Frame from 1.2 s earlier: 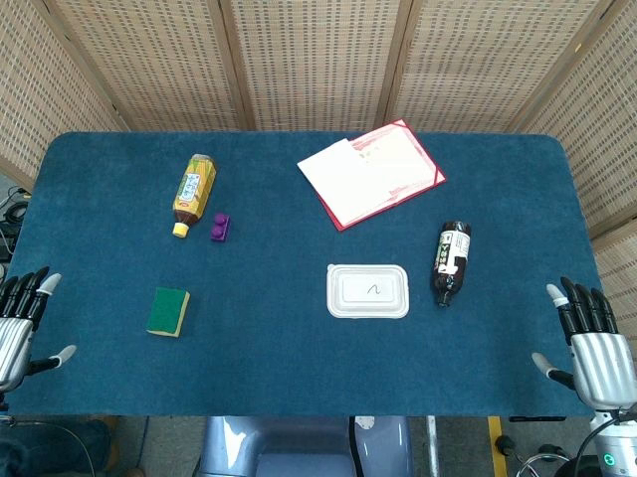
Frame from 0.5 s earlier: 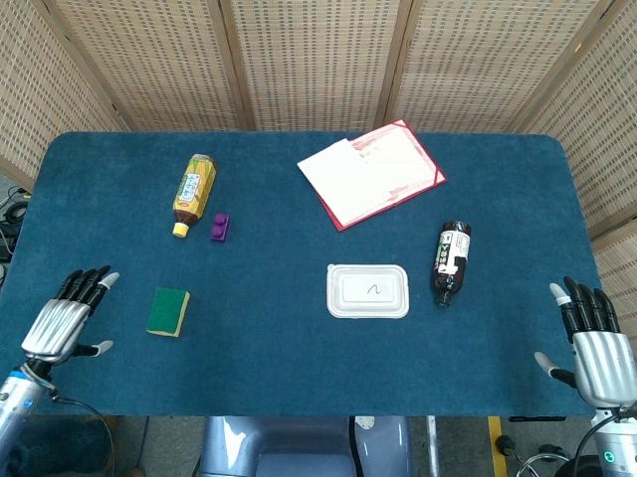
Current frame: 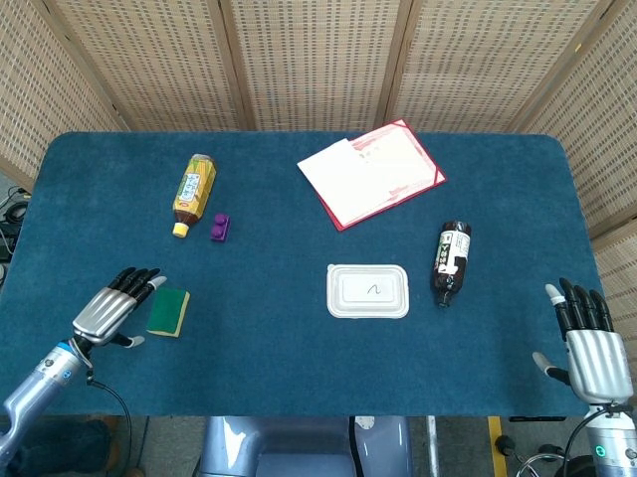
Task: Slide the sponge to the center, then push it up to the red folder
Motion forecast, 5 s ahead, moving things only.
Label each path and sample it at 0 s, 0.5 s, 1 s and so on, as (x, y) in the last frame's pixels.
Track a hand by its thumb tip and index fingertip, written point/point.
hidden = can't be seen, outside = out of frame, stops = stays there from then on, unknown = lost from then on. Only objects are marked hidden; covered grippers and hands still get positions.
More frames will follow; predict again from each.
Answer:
green and yellow sponge: (168, 312) (168, 313) (169, 311) (182, 297) (225, 280) (260, 284) (276, 289) stops
left robot hand: (142, 339)/(164, 278) (152, 338)/(173, 283) (156, 333)/(173, 287) (169, 319)/(185, 274) (212, 300)/(230, 256) (248, 302)/(267, 260) (261, 304)/(282, 249) (197, 286)/(199, 216) (135, 297)/(123, 222) (89, 315)/(68, 240) (85, 310)/(63, 235)
right robot hand: (535, 354)/(547, 286) (535, 354)/(548, 287) (535, 355)/(548, 287) (535, 355)/(549, 287) (540, 352)/(555, 284) (543, 351)/(560, 282) (544, 351)/(561, 282) (542, 353)/(559, 284) (504, 337)/(508, 267) (446, 315)/(435, 245) (357, 305)/(341, 241)

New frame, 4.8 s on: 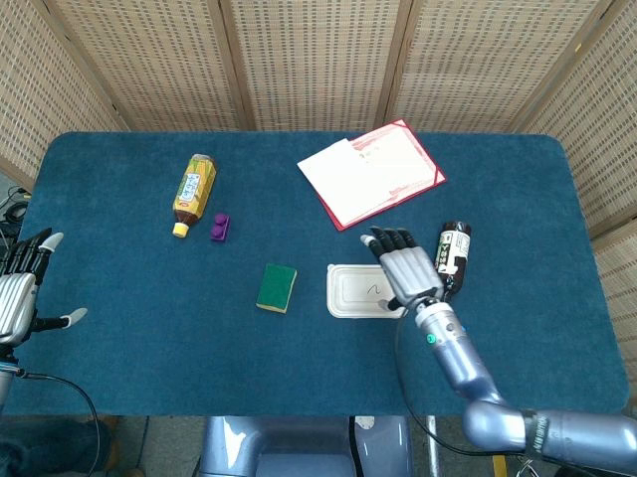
green and yellow sponge: (277, 288) (277, 288) (277, 288) (277, 288) (277, 289) (276, 290) (285, 283) (322, 254) (362, 232) stops
left robot hand: (85, 310)/(62, 235) (86, 309)/(66, 236) (87, 308)/(68, 235) (87, 306)/(69, 235) (88, 305)/(70, 234) (90, 306)/(73, 235) (90, 307)/(73, 236) (92, 309)/(77, 237) (97, 310)/(83, 239) stops
right robot hand: (381, 302)/(363, 237) (310, 312)/(296, 249) (289, 314)/(280, 252) (275, 316)/(266, 257) (272, 314)/(263, 259) (272, 313)/(264, 260) (282, 305)/(269, 255) (322, 278)/(304, 227) (359, 253)/(347, 207) (361, 254)/(345, 205) (365, 255)/(342, 200)

